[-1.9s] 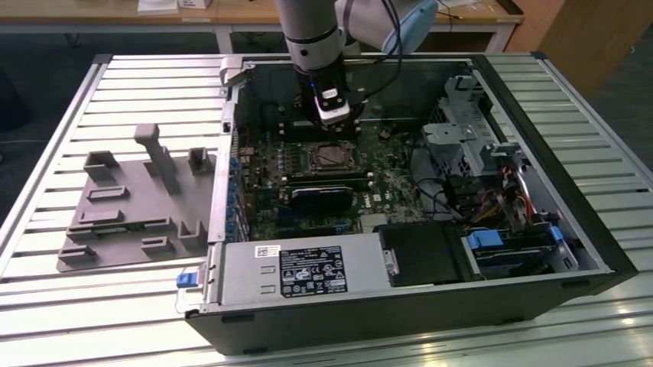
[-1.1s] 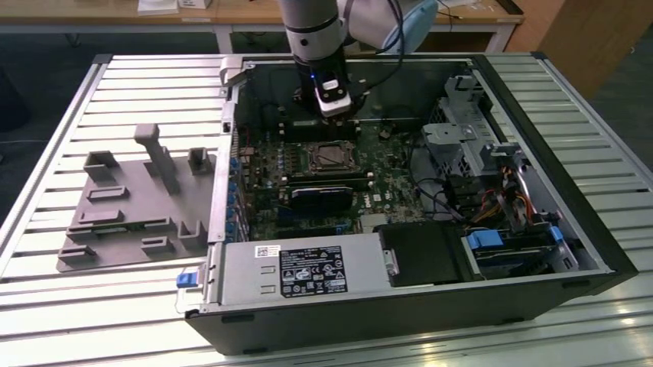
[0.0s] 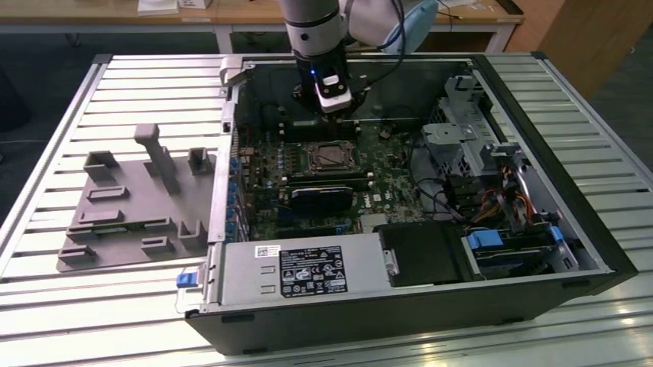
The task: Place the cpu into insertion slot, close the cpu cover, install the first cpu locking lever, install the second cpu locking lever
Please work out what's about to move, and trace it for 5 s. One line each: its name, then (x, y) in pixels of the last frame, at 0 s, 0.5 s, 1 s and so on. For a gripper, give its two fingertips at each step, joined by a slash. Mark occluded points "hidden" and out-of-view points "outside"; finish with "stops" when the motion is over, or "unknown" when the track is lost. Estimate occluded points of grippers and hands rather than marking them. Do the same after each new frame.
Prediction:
gripper: (336, 134)/(336, 134) (333, 136)/(333, 136) (332, 139)/(332, 139) (332, 143)/(332, 143) (332, 150)/(332, 149) (331, 154)/(331, 154) (331, 154)/(331, 154) (333, 154)/(333, 154) (333, 154)/(333, 154) (333, 149)/(333, 149) (334, 142)/(334, 142)

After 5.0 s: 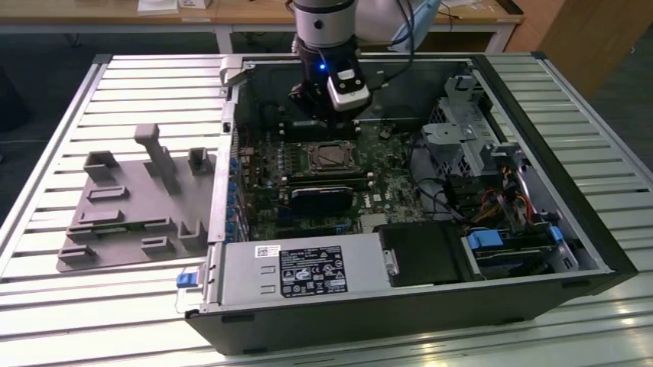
gripper: (334, 142)/(334, 142) (334, 141)/(334, 141) (334, 141)/(334, 141) (334, 141)/(334, 141) (335, 143)/(335, 143) (336, 148)/(336, 148) (337, 154)/(337, 154) (337, 160)/(337, 160) (335, 163)/(335, 163) (332, 162)/(332, 162) (330, 162)/(330, 162)

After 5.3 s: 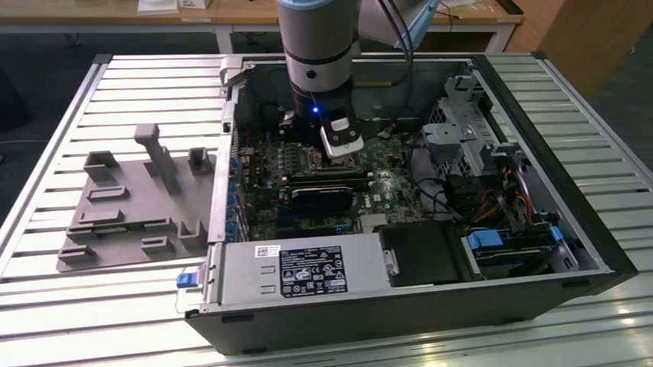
gripper: (329, 164)/(329, 164) (328, 168)/(327, 168) (324, 167)/(324, 167) (322, 169)/(322, 169) (322, 174)/(321, 174) (319, 174)/(319, 174) (316, 173)/(316, 173) stops

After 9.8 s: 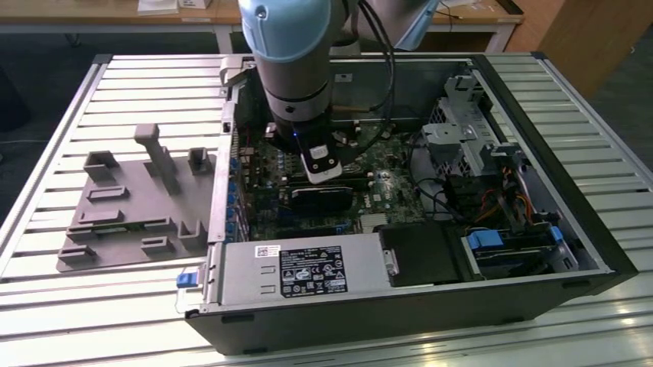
gripper: (312, 167)/(312, 167) (316, 167)/(316, 167) (326, 167)/(326, 167) (332, 166)/(332, 166) (333, 166)/(333, 166) (334, 166)/(334, 166) (333, 166)/(333, 166) (333, 165)/(333, 165) (332, 162)/(332, 162) (332, 158)/(331, 158) (331, 156)/(331, 156)

